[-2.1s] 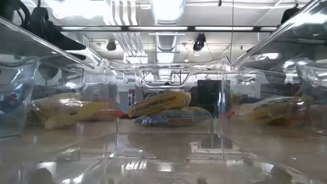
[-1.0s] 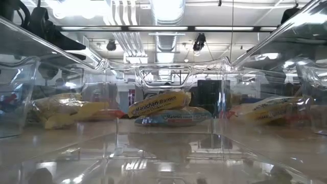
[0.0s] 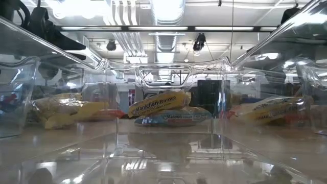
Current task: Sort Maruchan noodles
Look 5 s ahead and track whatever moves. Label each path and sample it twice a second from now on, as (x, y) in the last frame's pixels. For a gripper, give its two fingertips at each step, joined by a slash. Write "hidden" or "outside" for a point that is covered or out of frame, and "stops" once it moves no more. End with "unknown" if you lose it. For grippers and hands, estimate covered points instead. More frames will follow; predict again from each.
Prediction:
robot's left gripper: (86, 57)/(86, 49) (86, 57)/(86, 49) (86, 57)/(86, 49) (86, 57)/(86, 49) (86, 57)/(86, 49) (86, 53)/(87, 45) (81, 34)/(81, 25) (79, 22)/(79, 13) (83, 11)/(85, 2) (85, 11)/(90, 4) (89, 17)/(95, 11)
robot's right gripper: (246, 58)/(245, 68) (246, 58)/(245, 68) (246, 56)/(244, 66) (241, 33)/(240, 42) (242, 30)/(241, 35) (242, 15)/(241, 21) outside (224, 9)/(228, 16) (231, 29)/(238, 37) (226, 43)/(233, 49) (219, 57)/(227, 63)

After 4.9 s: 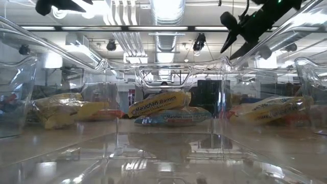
robot's left gripper: (89, 13)/(95, 7) (96, 32)/(103, 27) (116, 57)/(122, 53) (131, 76)/(136, 71) (135, 93)/(142, 89) (139, 96)/(145, 92) (142, 90)/(147, 86) (133, 95)/(140, 92) (136, 106)/(144, 102) (142, 114)/(149, 109) (142, 114)/(149, 110)
robot's right gripper: (221, 54)/(228, 59) (210, 64)/(217, 71) (191, 75)/(197, 83) (182, 77)/(187, 86) (181, 78)/(186, 86) (181, 79)/(186, 87) (180, 78)/(185, 87) (180, 79)/(186, 87) (181, 80)/(187, 88) (179, 96)/(185, 104) (170, 92)/(175, 100)

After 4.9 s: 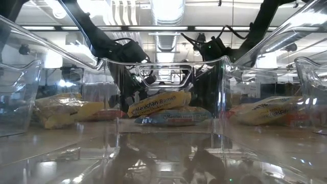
blue Maruchan ramen packet: hidden hidden hidden hidden hidden hidden hidden (166, 92) (188, 57) (228, 43) (272, 37)
robot's left gripper: (142, 114)/(149, 110) (142, 114)/(149, 110) (142, 114)/(149, 110) (142, 114)/(149, 110) (142, 114)/(149, 110) (142, 114)/(149, 110) (144, 101)/(151, 96) (140, 84)/(147, 79) stops
robot's right gripper: (171, 94)/(176, 102) (165, 90)/(173, 100) (169, 90)/(178, 99) (169, 95)/(178, 104) (163, 101)/(171, 111) (164, 103)/(169, 109) (165, 103)/(169, 107) (167, 87)/(170, 92) (192, 52)/(195, 58) (232, 22)/(233, 31) outside/(303, 9)

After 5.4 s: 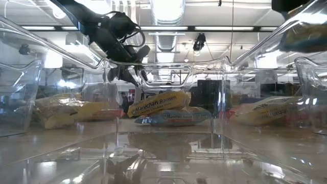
blue Maruchan ramen packet: (307, 32) (314, 24) (315, 34) (315, 44) (314, 53) (313, 63) (309, 72) (311, 83) (312, 89) (313, 92) (313, 92)
clear plastic bin: (314, 96) (314, 96) (314, 96) (313, 96) (312, 97) (312, 97) (307, 98) stops
robot's left gripper: (140, 84)/(146, 80) (140, 84)/(146, 80) (138, 85)/(145, 81) (137, 85)/(144, 81) (137, 85)/(144, 81) (137, 85)/(144, 81) (137, 85)/(144, 81) (137, 85)/(144, 81) (137, 85)/(144, 81) (142, 83)/(149, 78) (148, 82)/(154, 75)
robot's right gripper: outside outside outside outside outside outside outside outside outside (303, 58)/(296, 63) (214, 48)/(219, 58)

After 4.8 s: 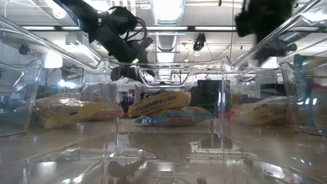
blue Maruchan ramen packet with red label: (174, 117) (174, 117) (174, 117) (176, 117) (178, 117) (180, 117) stops
robot's left gripper: (148, 81)/(154, 76) (143, 85)/(148, 78) (142, 93)/(148, 86) (142, 101)/(149, 94) (140, 109)/(147, 103) (143, 110)/(150, 104) (143, 110)/(151, 104) (144, 110)/(152, 104) (145, 109)/(153, 103) (146, 109)/(153, 103) (148, 107)/(156, 101)
robot's right gripper: (254, 59)/(257, 66) (196, 57)/(202, 68) (194, 77)/(200, 86) (191, 83)/(197, 91) (183, 86)/(189, 94) (183, 81)/(188, 90) (182, 82)/(187, 92) (180, 80)/(189, 94) (173, 85)/(182, 99) stops

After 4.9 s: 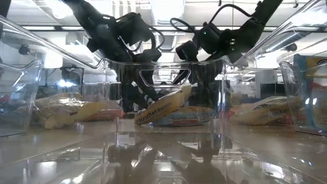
yellow creamy chicken ramen packet: (163, 106) (163, 104) (163, 103) (163, 102) (175, 93) (188, 42) (183, 21) (171, 26) (166, 31) (168, 35) (169, 47)
robot's left gripper: (148, 107)/(156, 101) (149, 107)/(156, 101) (155, 98)/(162, 91) (156, 83)/(162, 75) (155, 79)/(162, 71) (152, 78)/(160, 71) (150, 64)/(156, 56) (145, 55)/(151, 48) (143, 55)/(149, 47) stops
robot's right gripper: (172, 87)/(180, 100) (174, 89)/(180, 100) (175, 91)/(179, 98) (176, 84)/(180, 91) (187, 74)/(190, 81) (192, 28)/(192, 37) outside/(187, 12) outside/(183, 13) (182, 8)/(178, 19) (193, 7)/(186, 17) (188, 29)/(182, 38)

